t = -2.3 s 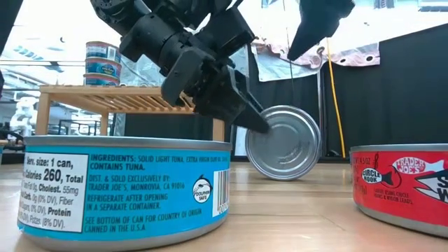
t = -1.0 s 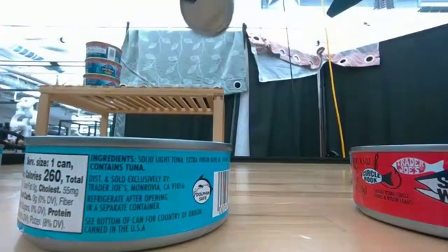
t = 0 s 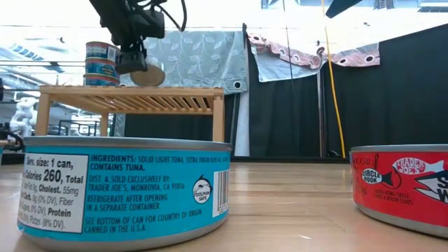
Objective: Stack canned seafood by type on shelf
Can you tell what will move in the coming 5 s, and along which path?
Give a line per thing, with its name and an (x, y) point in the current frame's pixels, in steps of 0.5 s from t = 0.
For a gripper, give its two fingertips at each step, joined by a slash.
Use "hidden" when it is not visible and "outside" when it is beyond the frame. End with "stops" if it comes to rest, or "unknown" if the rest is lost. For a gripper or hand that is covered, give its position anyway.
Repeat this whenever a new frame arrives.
green-label seafood can: (147, 72) (144, 76) (141, 80) (138, 84) stops
robot's left gripper: (145, 60)/(145, 69) (140, 70)/(139, 79) (139, 73)/(138, 88) (134, 74)/(131, 88) (132, 69)/(130, 80) (149, 49)/(135, 34) (135, 77)/(117, 68) (144, 69)/(126, 60) stops
robot's right gripper: (328, 18)/(328, 18) (328, 18)/(328, 18) (328, 18)/(328, 18) (327, 17)/(327, 17) (326, 16)/(326, 16) outside (329, 81)/(329, 81) (387, 146)/(387, 146) (379, 149)/(379, 149) (381, 153)/(381, 153) (377, 170)/(377, 170)

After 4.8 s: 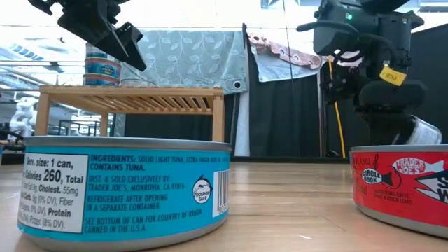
green-label seafood can: (418, 141) hidden hidden hidden hidden hidden hidden hidden hidden hidden (447, 141)
robot's right gripper: (378, 161)/(378, 161) (370, 180)/(370, 180) (401, 142)/(401, 142) (419, 151)/(419, 151) (403, 163)/(403, 163) (399, 178)/(399, 178) outside outside outside outside outside

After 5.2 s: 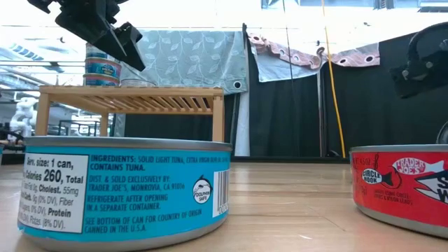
green-label seafood can: (447, 141) (447, 143) hidden hidden hidden (377, 14) hidden hidden (162, 21) (148, 48) (146, 60)
robot's left gripper: (143, 69)/(123, 59) (143, 69)/(123, 59) (141, 68)/(120, 57) (141, 68)/(120, 57) (142, 68)/(120, 56) (150, 28)/(128, 8) outside outside outside stops
robot's right gripper: outside outside outside outside outside outside outside outside (168, 15)/(172, 26) (149, 38)/(153, 48) (151, 55)/(155, 64)

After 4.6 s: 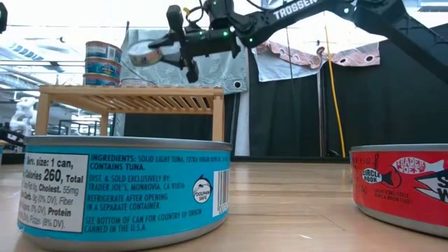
green-label seafood can: (145, 53) (146, 62) (151, 69) (148, 70) (143, 75) (160, 78) (170, 77) (170, 77) (170, 77) (171, 76) (165, 70)
robot's left gripper: outside outside outside outside outside outside (95, 4)/outside outside outside outside (109, 7)/(101, 6)
robot's right gripper: (150, 45)/(154, 55) (151, 55)/(156, 64) (153, 58)/(159, 68) (153, 59)/(162, 71) (151, 58)/(162, 70) (151, 62)/(162, 71) (183, 60)/(189, 60) (164, 65)/(172, 49) (166, 82)/(171, 66) (169, 83)/(170, 74) (166, 71)/(167, 62)

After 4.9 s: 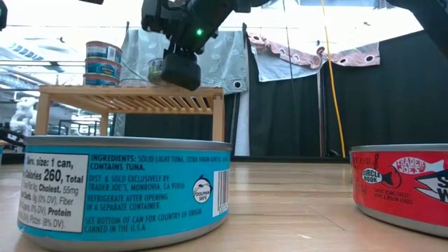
green-label seafood can: (167, 72) (159, 61) (151, 49) (148, 44) (147, 44) (145, 43) (146, 38) (146, 44) (146, 60) (144, 64) (142, 67)
robot's left gripper: (104, 2)/outside (123, 17)/(122, 33) (136, 21)/(130, 50) (138, 29)/(133, 47) (140, 35)/(135, 50) (140, 35)/(136, 47) (143, 20)/(141, 33) (145, 40)/(144, 50) (140, 59)/(138, 67) (139, 57)/(137, 70) (140, 53)/(141, 68)
robot's right gripper: (166, 74)/(168, 64) (160, 56)/(162, 47) (146, 40)/(148, 32) (145, 41)/(147, 34) (143, 40)/(145, 33) (146, 42)/(149, 33) (206, 39)/(209, 29) (275, 48)/(276, 40) (273, 39)/(275, 33) stops

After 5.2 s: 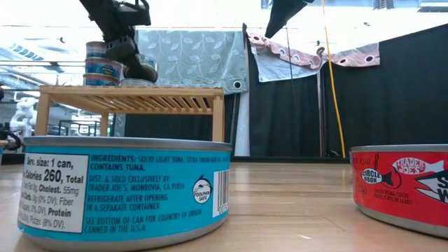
robot's left gripper: (140, 59)/(141, 72) (141, 63)/(142, 72) (138, 58)/(141, 66) (157, 31)/(150, 16) (137, 83)/(128, 81) (128, 119)/(126, 120) (128, 148)/(128, 148) (132, 148)/(132, 148) (123, 128)/(123, 128) (126, 126)/(121, 126) (142, 104)/(130, 109)
robot's right gripper: (268, 38)/(270, 32) (268, 38)/(270, 32) (268, 38)/(270, 32) (248, 45)/(248, 40) (189, 73)/(191, 73) (169, 123)/(172, 122) (168, 137)/(171, 136) (171, 144)/(171, 144) (178, 151)/(178, 151) (188, 162)/(188, 162) (190, 165)/(190, 165)

